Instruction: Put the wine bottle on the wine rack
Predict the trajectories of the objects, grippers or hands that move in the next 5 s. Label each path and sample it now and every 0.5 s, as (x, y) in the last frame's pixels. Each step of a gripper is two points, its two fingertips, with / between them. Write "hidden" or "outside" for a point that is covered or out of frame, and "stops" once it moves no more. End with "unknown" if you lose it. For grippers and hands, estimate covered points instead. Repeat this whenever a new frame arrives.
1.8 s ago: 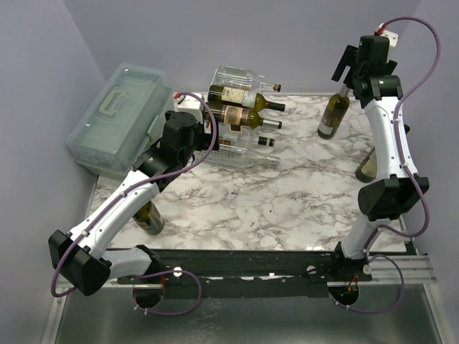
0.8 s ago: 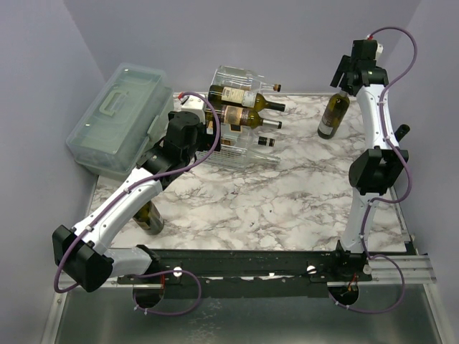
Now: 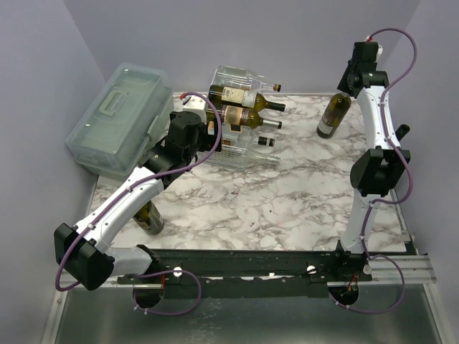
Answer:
green wine bottle with brown label: (335, 114) (323, 114) (301, 115) (302, 115) (296, 114) (293, 112) (291, 108) (288, 105) (281, 104) (274, 105) (263, 105)
robot's right gripper: (343, 88)/(350, 91) (340, 92)/(345, 96) (325, 100)/(329, 104) (327, 104)/(329, 110) (323, 105)/(325, 111) (322, 107)/(323, 112) (320, 106)/(319, 112) (318, 103)/(317, 108) (312, 103)/(311, 109) (304, 106)/(303, 111) (292, 106)/(291, 111)

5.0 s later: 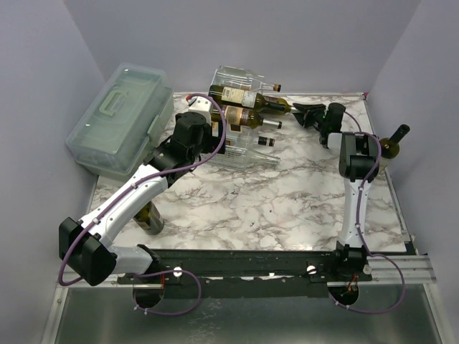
green wine bottle with brown label: (263, 105) (255, 104) (247, 104) hidden hidden hidden hidden hidden hidden hidden hidden
robot's right gripper: (292, 106)/(291, 111) (283, 104)/(282, 110) (276, 102)/(275, 107) (271, 101)/(270, 106) (270, 101)/(269, 106) (272, 96)/(270, 110) (276, 102)/(275, 119) (284, 112)/(286, 129) (289, 124)/(300, 137) (323, 94)/(343, 103) (368, 90)/(392, 105)

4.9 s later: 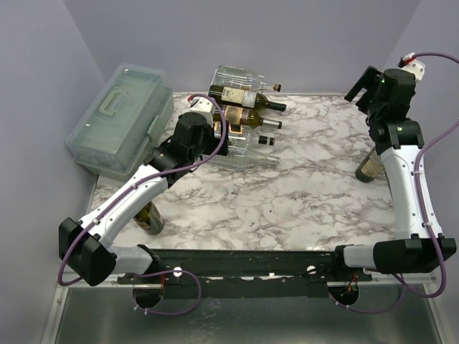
green wine bottle with cream label: (380, 156) (380, 156) (380, 156) (379, 157) (377, 157) (361, 152) (324, 140) (303, 125) (288, 123) (272, 124) (256, 125)
robot's right gripper: (356, 89)/(380, 103) (408, 101)/(429, 122) (394, 124)/(415, 142) (393, 129)/(410, 143) (396, 133)/(402, 138) (381, 129)/(388, 134) (346, 127)/(349, 133) (337, 116)/(337, 123) (316, 120)/(316, 126) (303, 123)/(302, 129) (286, 125)/(285, 131)

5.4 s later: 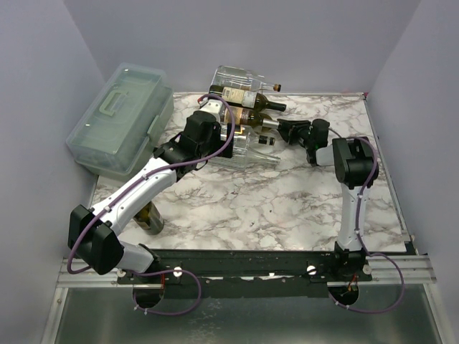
robot's left gripper: (206, 140)/(232, 145) (206, 140)/(232, 145) (206, 139)/(232, 145) (206, 139)/(232, 145) (206, 140)/(232, 145) (206, 140)/(232, 145) (206, 139)/(232, 144) (202, 134)/(229, 139) (175, 110)/(207, 114) (122, 116)/(155, 118) (103, 129)/(137, 130)
robot's right gripper: (277, 121)/(275, 126) (271, 119)/(270, 124) (268, 116)/(267, 122) (266, 116)/(265, 122) (266, 116)/(265, 124) (268, 115)/(265, 131) (281, 127)/(279, 145) (291, 129)/(297, 145) (264, 129)/(280, 133) (161, 187)/(179, 171) (131, 199)/(150, 179)

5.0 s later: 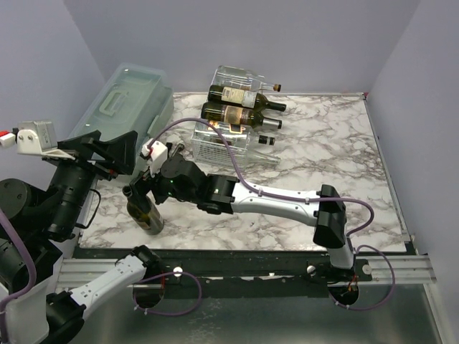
olive green wine bottle: (145, 213) (145, 213) (145, 213) (145, 213) (148, 212) (227, 173) (284, 167) (312, 159) (308, 146) (291, 142) (280, 139)
robot's left gripper: (102, 129)/(136, 130) (84, 133)/(119, 131) (84, 135)/(119, 132) (84, 135)/(119, 132) (88, 134)/(123, 131) (118, 130)/(153, 128) (175, 114)/(207, 116) (191, 103)/(221, 107) (186, 117)/(215, 123) (176, 112)/(205, 115) (180, 114)/(208, 116)
robot's right gripper: (129, 199)/(149, 179) (123, 204)/(143, 183) (120, 207)/(137, 188) (126, 203)/(135, 192) (138, 194)/(144, 189) (231, 151)/(238, 150) (295, 143)/(302, 144) (335, 137)/(342, 140) (335, 129)/(339, 134) (316, 135)/(318, 140) (309, 137)/(309, 142)

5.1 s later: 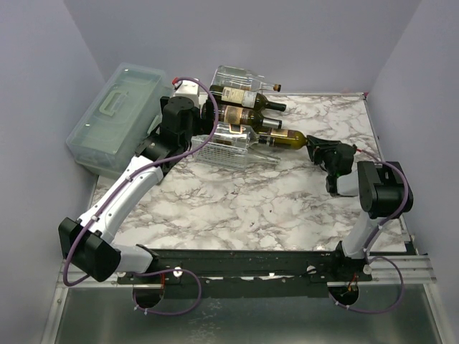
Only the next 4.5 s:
olive green wine bottle: (278, 138) (264, 138) (250, 136) (243, 135) (239, 135) (235, 134) stops
robot's right gripper: (307, 137)/(306, 142) (292, 137)/(291, 142) (279, 135)/(278, 140) (271, 133)/(270, 138) (267, 135)/(266, 140) (261, 132)/(261, 137) (261, 131)/(259, 140) (264, 131)/(262, 146) (276, 134)/(275, 151) (285, 136)/(286, 153)

